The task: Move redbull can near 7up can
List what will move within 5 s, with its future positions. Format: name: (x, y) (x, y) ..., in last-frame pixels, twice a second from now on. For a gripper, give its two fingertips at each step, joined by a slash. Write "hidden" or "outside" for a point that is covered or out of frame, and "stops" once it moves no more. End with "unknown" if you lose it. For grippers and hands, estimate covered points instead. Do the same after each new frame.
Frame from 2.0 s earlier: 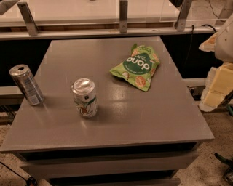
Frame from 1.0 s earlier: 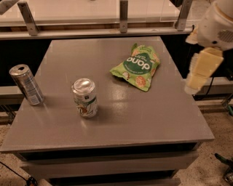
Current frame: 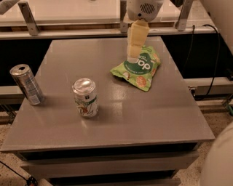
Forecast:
slim silver Red Bull can: (27, 85) (27, 85) (27, 85) (27, 85) (27, 85) (27, 85) (27, 85) (27, 85) (27, 85) (28, 84) (32, 79)
robot gripper: (132, 60)/(125, 21) (110, 60)/(101, 20) (96, 60)/(86, 19) (78, 60)/(70, 19) (53, 60)/(48, 19) (49, 62)/(43, 21) (40, 70)/(30, 29) (31, 79)/(17, 36) (26, 83)/(15, 52) (24, 83)/(17, 64) (28, 78)/(21, 60)

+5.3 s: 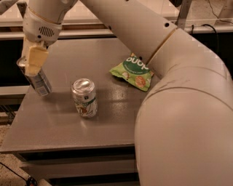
slim silver Red Bull can: (35, 76) (48, 60) (64, 47) (87, 54) (110, 61) (121, 72) (109, 81) (101, 84) (100, 84) (100, 89) (104, 93)
white and green 7up can: (85, 98) (85, 98) (85, 98) (85, 98) (85, 98) (85, 98) (84, 98) (83, 98) (82, 98) (79, 99) (79, 99)
robot gripper: (31, 74)/(24, 58) (44, 58)/(37, 40) (60, 46)/(54, 28) (84, 53)/(79, 35) (108, 60)/(105, 42) (120, 71)/(117, 52) (107, 80)/(105, 62) (99, 84)/(97, 65) (99, 84)/(96, 65) (99, 89)/(94, 64) (105, 98)/(96, 50)

